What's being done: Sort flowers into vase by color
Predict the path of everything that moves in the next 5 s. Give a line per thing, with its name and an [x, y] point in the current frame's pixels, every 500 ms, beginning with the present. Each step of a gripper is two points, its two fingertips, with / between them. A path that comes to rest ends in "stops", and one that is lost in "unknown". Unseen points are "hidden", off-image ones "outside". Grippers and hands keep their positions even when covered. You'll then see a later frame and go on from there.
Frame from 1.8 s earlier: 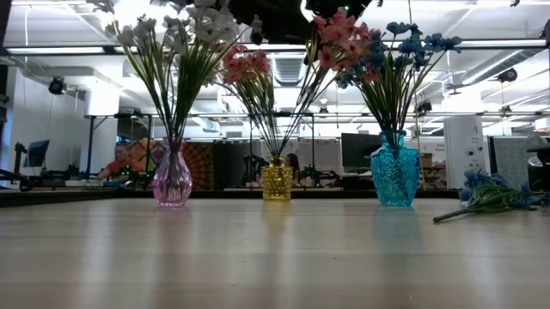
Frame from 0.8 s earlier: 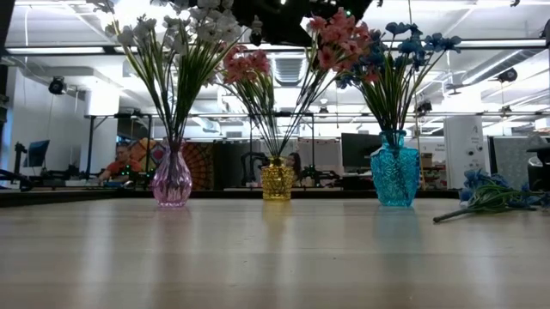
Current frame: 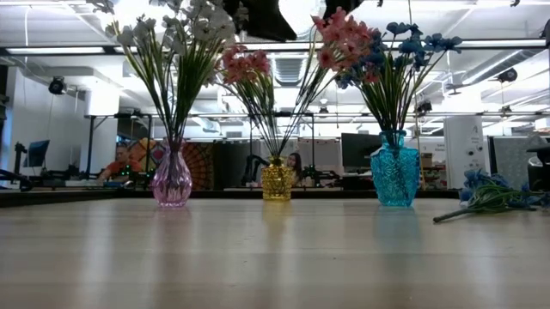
pink flower bunch: [321, 82] [321, 82] [321, 82] [321, 82] [321, 82] [321, 82] [319, 81] [316, 80] [311, 79] [306, 78] [303, 77]
robot's left gripper: [286, 41]/[294, 40] outside outside [294, 39]/[306, 45] [304, 60]/[323, 69] [301, 68]/[318, 75] [305, 71]/[316, 76] [309, 70]/[313, 72] [305, 66]/[306, 66] [294, 60]/[294, 60] [290, 55]/[290, 55]
robot's right gripper: [318, 33]/[326, 28] outside/[333, 0] outside outside outside outside outside outside stops

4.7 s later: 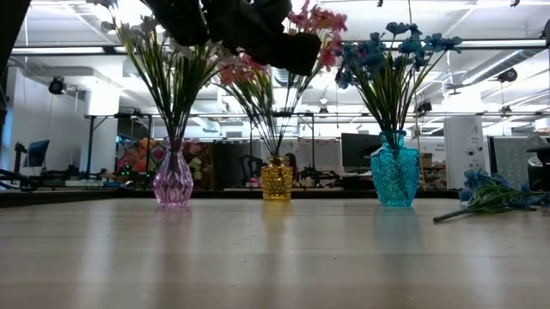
robot's left gripper: [291, 60]/[291, 60] [282, 55]/[282, 55] [276, 58]/[276, 58] [283, 55]/[283, 55] [284, 52]/[285, 53] [285, 43]/[297, 44] [287, 30]/[300, 31] [287, 11]/[300, 14] outside outside outside

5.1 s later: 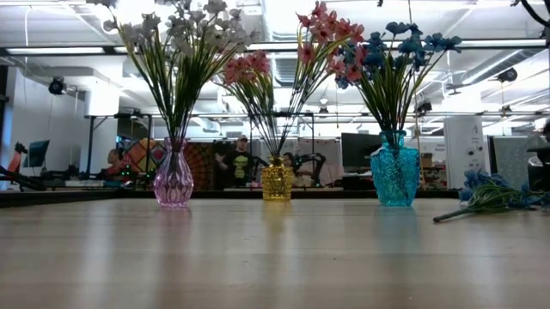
robot's right gripper: outside [278, 25]/[281, 16] outside outside [313, 65]/[339, 70] [295, 94]/[325, 101] [287, 90]/[317, 94] [286, 97]/[316, 96] [290, 113]/[319, 115] [294, 137]/[324, 137] [265, 138]/[295, 137]

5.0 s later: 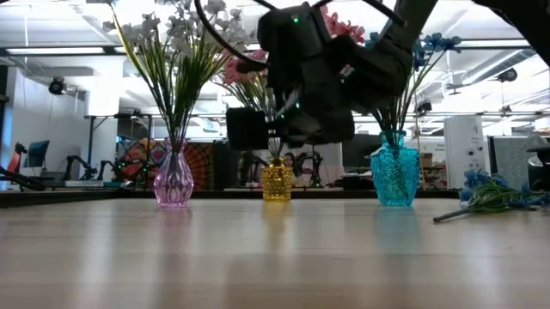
robot's left gripper: outside outside outside outside outside [281, 15]/[279, 13] [294, 53]/[295, 54] [304, 54]/[306, 52] [308, 66]/[309, 65] [307, 69]/[308, 69] [311, 70]/[312, 69]
robot's right gripper: [265, 138]/[295, 137] [272, 130]/[299, 128] [269, 28]/[293, 34] outside outside outside outside stops

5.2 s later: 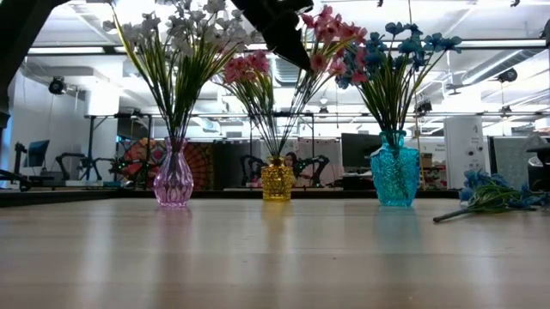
pink flower bunch: [317, 82] [316, 74] [308, 81] [307, 81] [307, 78] [303, 74] [296, 73] [296, 79] [296, 84] [298, 89] [300, 89]
robot's left gripper: [311, 70]/[312, 70] [311, 59]/[311, 59] [301, 66]/[301, 66] [301, 65]/[301, 65] [300, 62]/[300, 62] [299, 55]/[299, 55] [286, 51]/[286, 51] [285, 60]/[285, 60] [283, 63]/[284, 63] [275, 59]/[280, 56] [263, 31]/[267, 27]

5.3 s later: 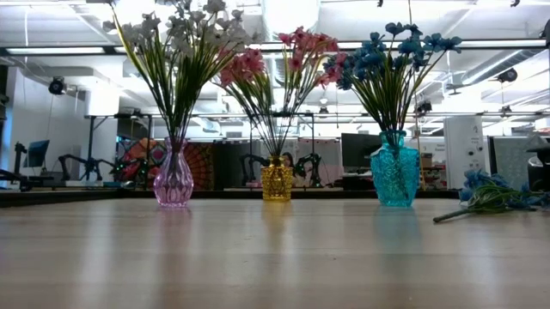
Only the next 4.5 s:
blue flower bunch: [498, 196] [498, 196] [498, 196] [498, 196] [498, 196] [498, 196] [498, 196] [498, 196] [508, 197] [523, 172]
robot's left gripper: outside outside outside outside outside [408, 74]/[433, 69] [452, 139]/[482, 137] [448, 206]/[480, 211] [444, 222]/[447, 222] [427, 196]/[427, 196]
robot's right gripper: outside outside [515, 98]/[482, 97] [505, 108]/[479, 106] outside/[481, 1] outside outside outside outside outside

